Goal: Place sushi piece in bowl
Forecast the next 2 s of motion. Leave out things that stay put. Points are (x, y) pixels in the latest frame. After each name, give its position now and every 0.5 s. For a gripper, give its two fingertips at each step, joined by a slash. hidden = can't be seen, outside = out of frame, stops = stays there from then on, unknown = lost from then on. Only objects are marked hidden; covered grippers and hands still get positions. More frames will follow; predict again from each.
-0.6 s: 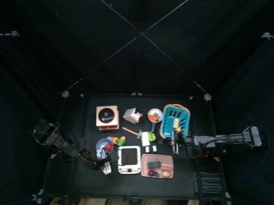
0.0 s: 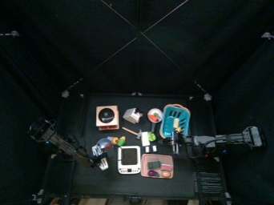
left gripper: (111, 144)/(109, 143) (110, 143)/(105, 140) (109, 141)/(101, 136) stops

